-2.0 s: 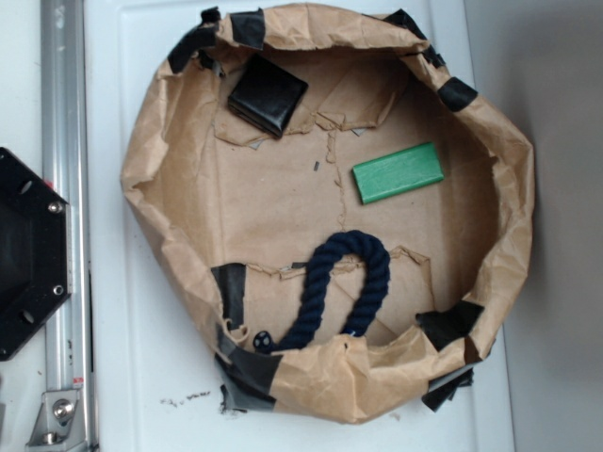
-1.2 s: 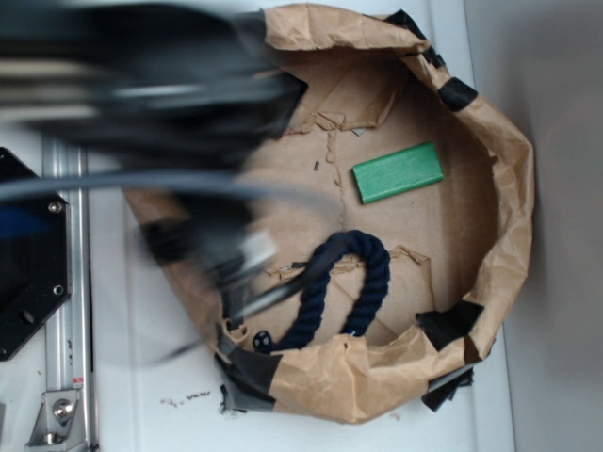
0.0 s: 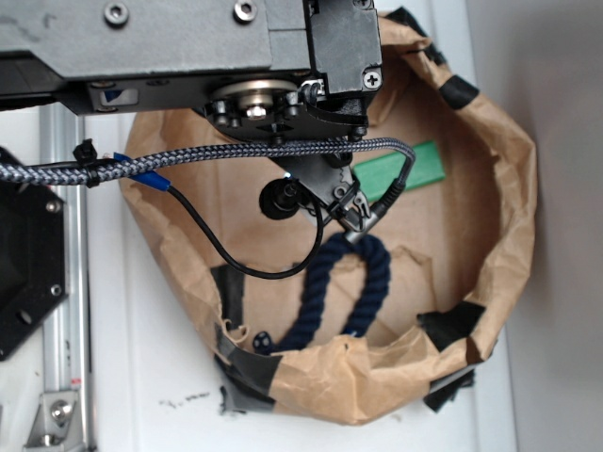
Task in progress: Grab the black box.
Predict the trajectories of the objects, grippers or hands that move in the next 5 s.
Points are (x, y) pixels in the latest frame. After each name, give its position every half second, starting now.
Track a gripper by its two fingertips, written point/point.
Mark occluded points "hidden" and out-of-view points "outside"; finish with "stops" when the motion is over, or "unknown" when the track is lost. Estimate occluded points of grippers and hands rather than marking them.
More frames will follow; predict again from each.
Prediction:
robot's right gripper: (244, 122)/(321, 198) (290, 152)/(370, 206) (256, 175)/(331, 217) (232, 140)/(307, 179) (222, 114)/(300, 153) (224, 90)/(297, 136) (222, 83)/(293, 127) (224, 84)/(295, 127) (228, 78)/(298, 121) (245, 75)/(312, 114) (247, 78)/(309, 113)

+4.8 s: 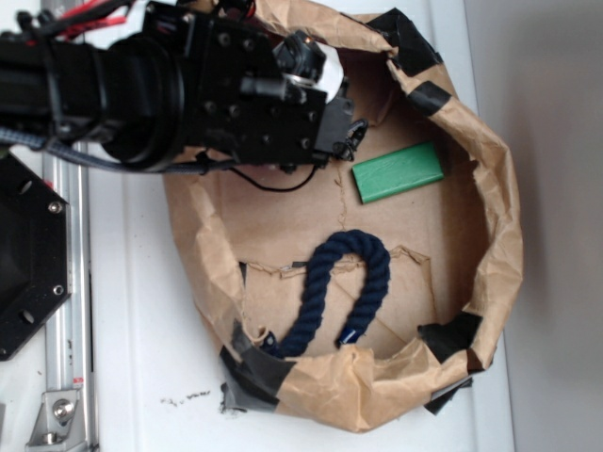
robot's right gripper: (245, 75)/(312, 113) (247, 85)/(306, 120) (324, 111)/(346, 147) (332, 121)/(343, 148) (272, 88)/(318, 145) (225, 82)/(289, 139) (232, 86)/(296, 133) (238, 84)/(300, 130) (230, 75)/(292, 121) (233, 71)/(290, 110) (235, 75)/(292, 115)

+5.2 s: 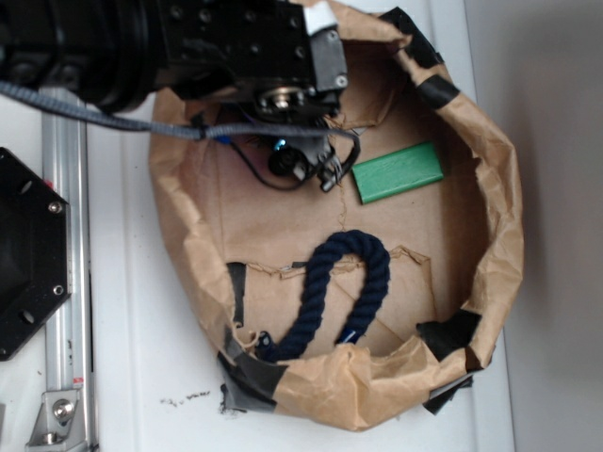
black box: (266, 111) hidden hidden (278, 113) stops
robot's right gripper: (247, 88)/(299, 131) (315, 155)/(335, 186) (301, 140)/(321, 167) (232, 75)/(284, 130) (214, 63)/(267, 126) (228, 64)/(281, 123) (234, 76)/(292, 128) (239, 65)/(299, 114) (244, 59)/(303, 107) (250, 77)/(306, 126) (252, 80)/(305, 126)

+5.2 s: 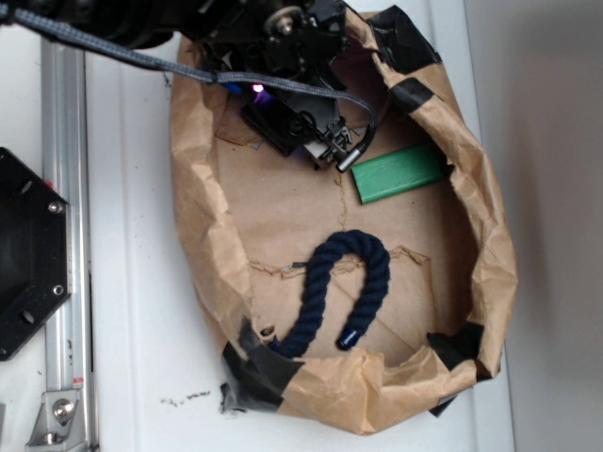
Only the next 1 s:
black box: (282, 116) (272, 143) (263, 169)
robot's right gripper: (253, 80)/(305, 124) (251, 90)/(302, 139) (284, 137)/(326, 211)

